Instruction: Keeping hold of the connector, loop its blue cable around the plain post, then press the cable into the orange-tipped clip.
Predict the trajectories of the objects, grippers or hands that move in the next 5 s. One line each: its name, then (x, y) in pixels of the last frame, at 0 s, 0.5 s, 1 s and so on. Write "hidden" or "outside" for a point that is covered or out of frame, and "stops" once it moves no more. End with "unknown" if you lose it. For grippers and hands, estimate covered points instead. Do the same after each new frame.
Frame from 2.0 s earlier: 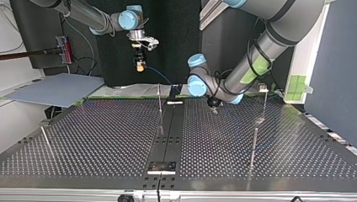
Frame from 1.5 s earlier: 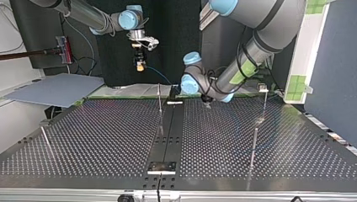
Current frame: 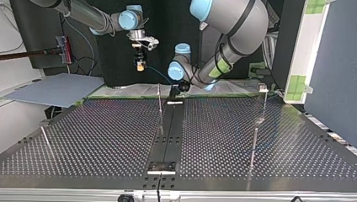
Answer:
robot's left gripper: (185, 94) (178, 92) (172, 90) (173, 90) (172, 86) (170, 85) (170, 87) (170, 85) (172, 84) (171, 87) (171, 90)
robot's right gripper: (142, 67) (142, 67) (137, 65) (136, 64) (139, 65) (141, 65) (141, 64) (139, 64) (137, 63) (138, 67) (136, 75)

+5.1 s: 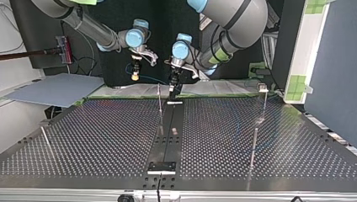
blue cable with connector: (224, 103) (225, 102) (224, 102) (223, 103) (221, 104) (219, 106) (218, 108) stops
robot's left gripper: (172, 90) (173, 89) (173, 90) (175, 94) (177, 100) (180, 105) (183, 106) (183, 106) (183, 106) (182, 99) (177, 93)
robot's right gripper: (136, 76) (138, 80) (137, 82) (133, 84) (129, 88) (128, 91) (121, 99) (119, 101) (122, 104) stops

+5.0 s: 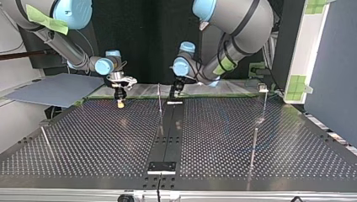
robot's left gripper: (177, 93) (174, 85) (167, 81) (163, 82) (163, 82) (163, 82) (163, 76) (165, 75) (170, 77) (177, 74) (185, 65)

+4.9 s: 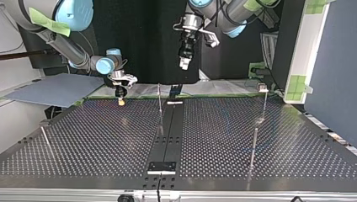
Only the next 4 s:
blue cable with connector: (216, 104) (215, 105) (211, 110) stops
robot's left gripper: (183, 67) (192, 58) (199, 45) (201, 39) stops
robot's right gripper: (123, 101) (119, 104) (111, 111) (108, 114) stops

